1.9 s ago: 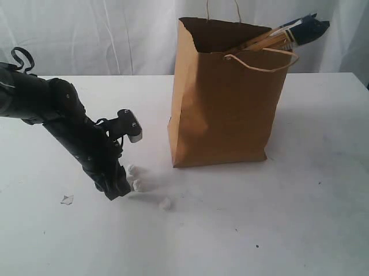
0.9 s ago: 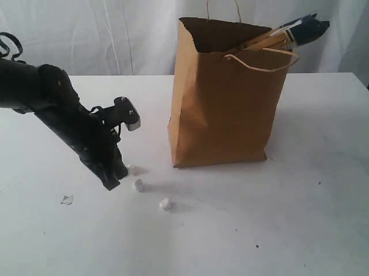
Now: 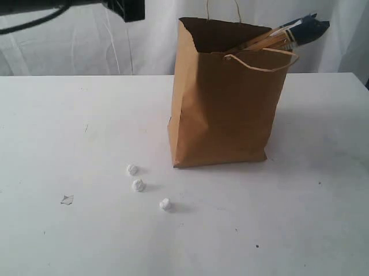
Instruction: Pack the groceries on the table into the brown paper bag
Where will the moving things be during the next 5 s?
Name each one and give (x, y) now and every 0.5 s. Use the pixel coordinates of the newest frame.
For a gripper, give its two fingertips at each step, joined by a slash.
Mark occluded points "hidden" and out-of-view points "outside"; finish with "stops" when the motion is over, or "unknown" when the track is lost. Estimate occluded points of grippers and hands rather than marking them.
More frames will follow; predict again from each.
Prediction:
robot's left gripper: outside (201, 9)/(203, 12) (215, 23)/(218, 25) (203, 27)/(224, 44) (202, 13)/(225, 33) outside (96, 76)/(98, 77) (136, 183)/(154, 194) (172, 172)/(180, 201) (165, 192)/(175, 214) (165, 206)/(166, 208)

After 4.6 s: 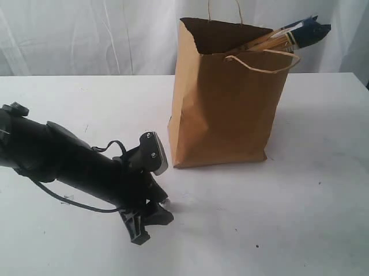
small white garlic bulb: hidden hidden (138, 185) hidden hidden hidden hidden (138, 185) hidden (141, 187) (143, 168)
small white garlic bulb: (165, 204) (167, 206) (168, 207) (168, 207) hidden hidden hidden (150, 195) (150, 195) (149, 195) (152, 194)
robot's left gripper: (163, 197)/(172, 220) (165, 207)/(166, 208) (163, 177)/(164, 179) (161, 181)/(168, 195) (173, 201)/(181, 228) (168, 205)/(173, 220) (159, 145)/(160, 147) (150, 103)/(151, 105) (131, 166)/(151, 180) (131, 178)/(147, 194) (139, 189)/(142, 193)

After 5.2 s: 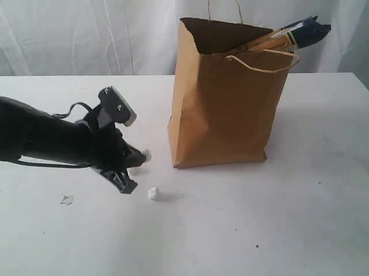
small white garlic bulb: (145, 156) (157, 91) (175, 21) (209, 2) (214, 16) hidden hidden hidden hidden hidden hidden
robot's left gripper: (140, 156)/(143, 159) (150, 91)/(153, 95) (171, 24)/(174, 27) (205, 4)/(208, 6) (204, 13)/(221, 27) (197, 18)/(218, 36) outside (148, 34)/(150, 34) (91, 51)/(93, 51) (120, 163)/(134, 175) (149, 187)/(161, 217)

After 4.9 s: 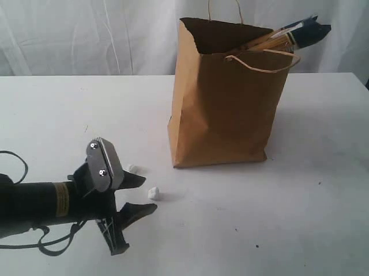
small white garlic bulb: (154, 193) (154, 193) (154, 192) (158, 177) (171, 124) (152, 45) hidden (229, 24) hidden hidden hidden
robot's left gripper: (145, 182)/(158, 210) (153, 181)/(165, 208) (155, 188)/(160, 197) (157, 176)/(160, 181) (169, 124)/(173, 129) (143, 41)/(148, 43) outside (219, 10)/(224, 13) (216, 20)/(237, 32) (205, 6)/(241, 23) (146, 21)/(187, 35)

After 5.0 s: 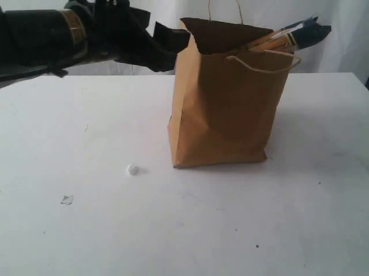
small white garlic bulb: (132, 170) (132, 170) (132, 170) (132, 170) (132, 170) hidden hidden hidden (149, 79) hidden (229, 45)
robot's left gripper: (146, 21)/(187, 35) (77, 68)/(120, 84) (96, 97)/(135, 110) (96, 141)/(132, 151) (113, 160)/(137, 175) (127, 146)/(151, 158) (130, 162)/(145, 171) (126, 81)/(132, 82) (148, 73)/(153, 73) outside (227, 16)/(245, 22)

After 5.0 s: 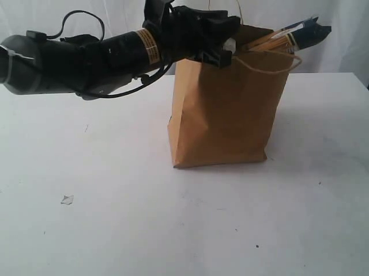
robot's left gripper: (227, 16)/(245, 22) (221, 20)/(254, 32) (189, 28)/(211, 37) (156, 42)/(158, 43) (123, 53)/(125, 54) (18, 91)/(20, 90) outside outside outside outside outside

